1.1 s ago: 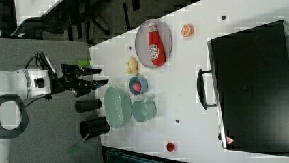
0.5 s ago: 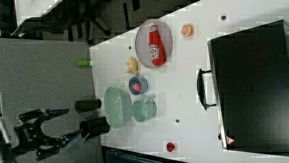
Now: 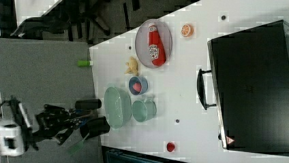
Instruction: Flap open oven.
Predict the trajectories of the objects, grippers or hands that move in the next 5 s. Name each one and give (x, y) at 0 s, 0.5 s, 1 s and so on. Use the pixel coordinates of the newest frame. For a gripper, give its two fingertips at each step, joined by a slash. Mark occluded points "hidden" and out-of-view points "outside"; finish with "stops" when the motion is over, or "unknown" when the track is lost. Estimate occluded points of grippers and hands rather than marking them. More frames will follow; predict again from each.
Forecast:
oven door with black handle: (217, 88) (217, 88) (217, 88) (217, 88) (217, 88) (217, 88) (217, 88) (216, 88) (213, 88) (208, 88) (206, 87)
black robot gripper: (92, 113)/(89, 119) (115, 109)/(114, 113) (137, 104)/(140, 108) (161, 101)/(165, 102) (187, 97)/(190, 96) (203, 95)/(205, 93) (210, 94)/(210, 93) (213, 93)/(212, 92) (207, 90)/(205, 90) (196, 89)/(194, 89) (194, 89)/(191, 88)

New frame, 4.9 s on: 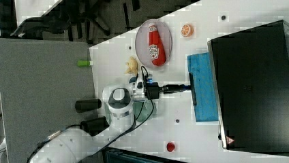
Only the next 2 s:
black robot gripper: (194, 88)/(191, 87) (195, 90)/(192, 89) (196, 93)/(194, 91) (158, 82)/(158, 84) (129, 75)/(132, 79)

